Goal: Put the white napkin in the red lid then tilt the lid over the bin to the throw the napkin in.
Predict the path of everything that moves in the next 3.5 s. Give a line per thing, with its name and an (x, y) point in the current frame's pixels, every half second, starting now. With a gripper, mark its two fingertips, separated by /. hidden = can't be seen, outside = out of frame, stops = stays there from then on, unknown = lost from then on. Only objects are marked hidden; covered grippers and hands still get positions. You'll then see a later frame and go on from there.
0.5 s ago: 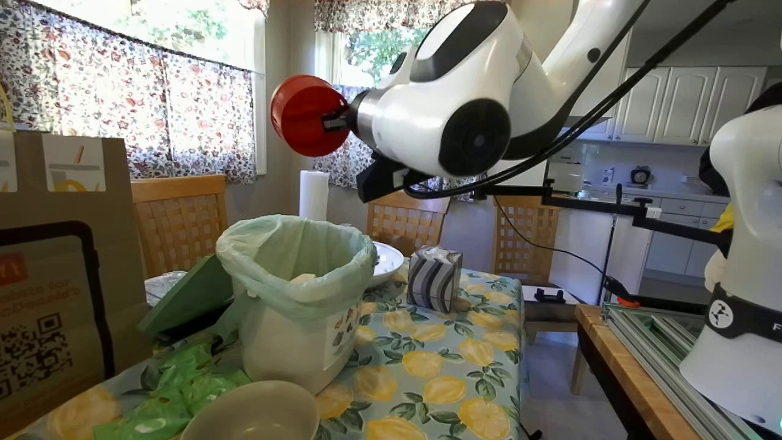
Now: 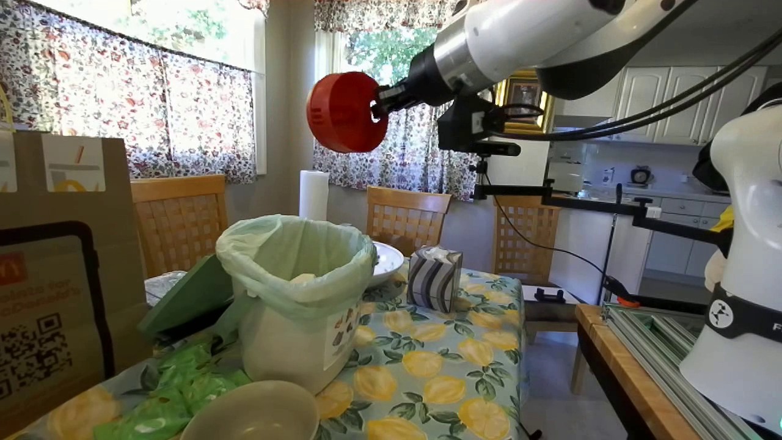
red plastic lid: (347, 112) (378, 166) (409, 219) (428, 254) (446, 290) (427, 299) (403, 304) (380, 309)
gripper: (374, 112)/(372, 112) (403, 138)/(402, 138) (419, 208)/(418, 209) (432, 267)/(432, 268) (445, 277)/(445, 278) (426, 247)/(428, 254) (421, 239)/(426, 254) (421, 239)/(426, 254)

